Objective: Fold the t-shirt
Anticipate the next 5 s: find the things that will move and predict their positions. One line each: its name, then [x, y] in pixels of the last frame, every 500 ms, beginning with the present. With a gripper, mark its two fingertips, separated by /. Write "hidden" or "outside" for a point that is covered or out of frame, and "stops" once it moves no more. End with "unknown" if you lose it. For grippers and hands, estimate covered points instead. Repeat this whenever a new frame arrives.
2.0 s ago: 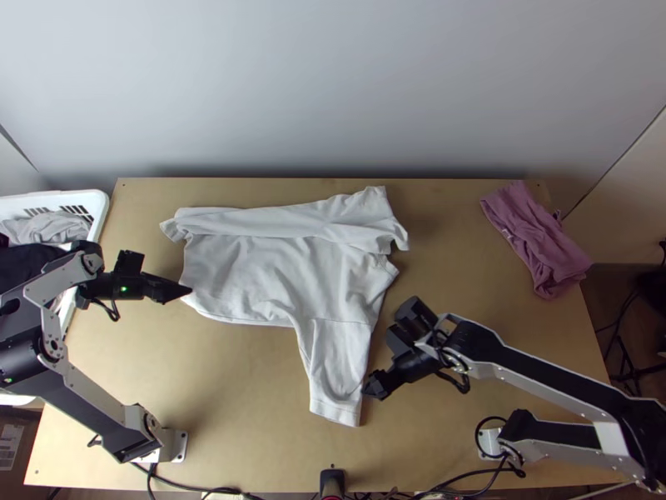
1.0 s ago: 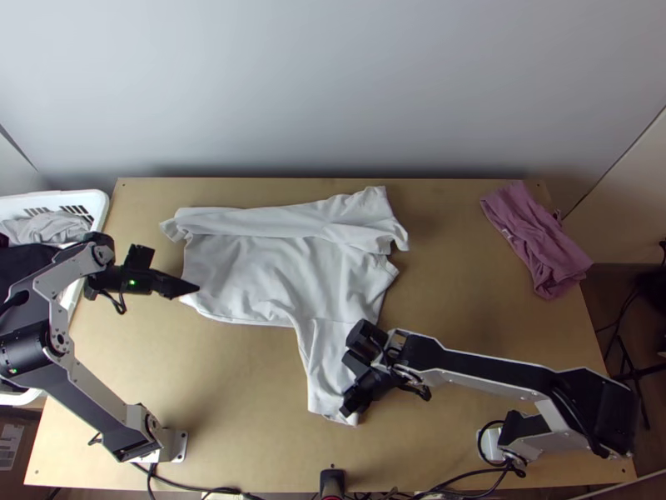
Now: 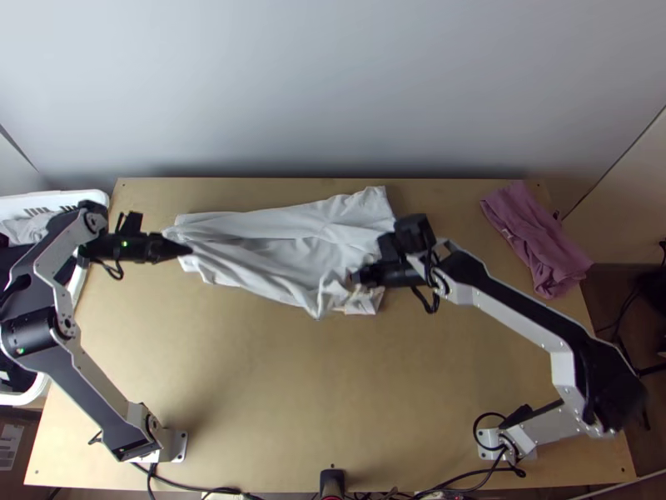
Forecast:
white t-shirt: [300, 252] [304, 236] [305, 237] [305, 236] [299, 236] stops
robot's left gripper: [190, 252]/[190, 252] [186, 212]/[187, 212] [186, 224]/[186, 224] [179, 236]/[182, 231] [160, 241]/[170, 222] [156, 237]/[164, 217] [174, 255]/[183, 238] [181, 256]/[191, 240] [182, 250]/[193, 235] [184, 247]/[195, 232] [190, 248]/[202, 233]
robot's right gripper: [350, 278]/[350, 278] [364, 214]/[364, 214] [378, 217]/[379, 217] [380, 215]/[384, 215] [381, 208]/[410, 214] [358, 241]/[389, 243] [332, 271]/[363, 270] [319, 281]/[350, 278] [329, 277]/[360, 274] [330, 275]/[336, 274] [360, 266]/[361, 265]

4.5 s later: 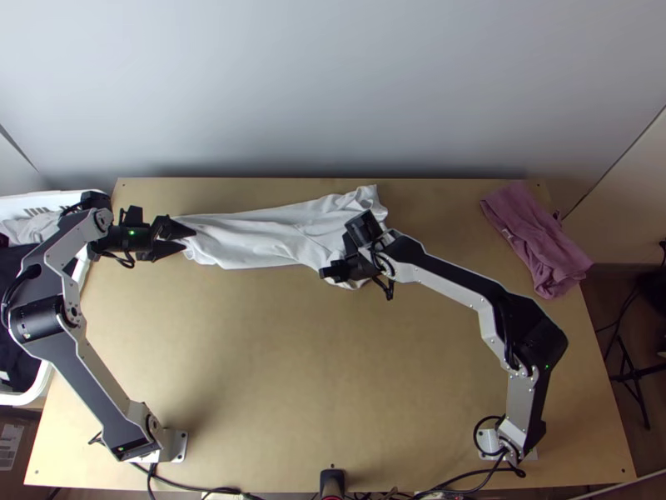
white t-shirt: [298, 236] [298, 238] [299, 240] [300, 241] [299, 241] [299, 241] [300, 241] [300, 241] [301, 242] [304, 241] [314, 238]
robot's left gripper: [184, 247]/[195, 232] [190, 248]/[202, 233] [194, 249]/[206, 235] [192, 256]/[205, 243] [174, 257]/[185, 241] [191, 258]/[203, 241] [209, 248]/[213, 242] [190, 242]/[190, 242] [201, 230]/[201, 230] [223, 220]/[224, 220] [256, 214]/[256, 214]
robot's right gripper: [330, 275]/[336, 274] [360, 266]/[361, 265] [390, 255]/[391, 255] [401, 255]/[402, 255] [394, 251]/[395, 251] [396, 249]/[397, 248] [397, 249]/[398, 248] [394, 253]/[396, 252] [376, 259]/[406, 252] [379, 250]/[411, 244] [385, 250]/[416, 244]

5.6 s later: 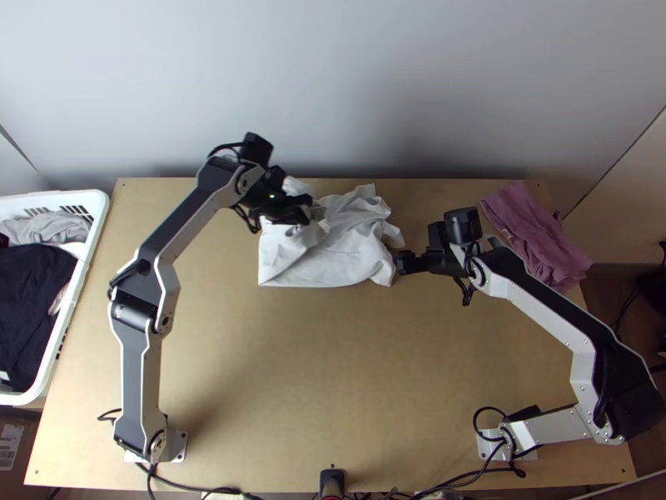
white t-shirt: [328, 239] [335, 239] [342, 240] [347, 242] [347, 242] [348, 241] [350, 241] [351, 241] [348, 240] [353, 229] [398, 200]
robot's left gripper: [307, 224]/[307, 224] [346, 227]/[346, 227] [377, 233]/[378, 233] [381, 244]/[407, 238] [401, 203]/[428, 191] [362, 246]/[391, 244] [306, 237]/[335, 236] [231, 218]/[259, 210] [209, 230]/[236, 221] [202, 236]/[229, 226] [200, 246]/[226, 234]
robot's right gripper: [391, 259]/[423, 255] [400, 263]/[431, 262] [411, 266]/[442, 267] [416, 273]/[446, 274] [410, 276]/[440, 277] [402, 275]/[433, 273] [391, 285]/[421, 284] [375, 285]/[403, 290] [367, 251]/[392, 262] [362, 241]/[369, 243] [387, 204]/[391, 205]

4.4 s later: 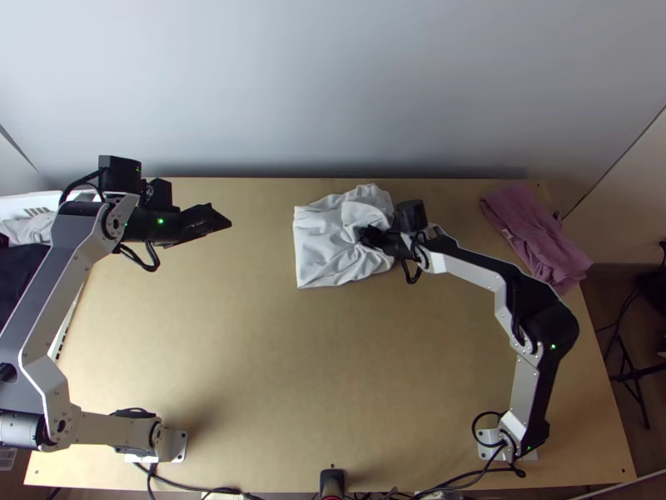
white t-shirt: [343, 235] [389, 206] [435, 176] [494, 175] [542, 179] [546, 207] [550, 229] [553, 230] stops
robot's left gripper: [203, 234]/[231, 224] [199, 243]/[226, 231] [200, 253]/[226, 241] [201, 259]/[226, 246] [198, 266]/[223, 254] [198, 265]/[222, 254] [197, 268]/[220, 256] [186, 266]/[210, 253] [148, 265]/[176, 254] [134, 284]/[166, 277] [137, 287]/[171, 284]
robot's right gripper: [359, 239]/[375, 246] [378, 217]/[382, 218] [442, 164]/[446, 165] [529, 142]/[534, 144] [559, 178]/[564, 180] [570, 234]/[575, 236] [561, 253]/[598, 262] [567, 227]/[610, 237] [529, 254]/[576, 260] [514, 289]/[560, 292] [500, 295]/[543, 297]

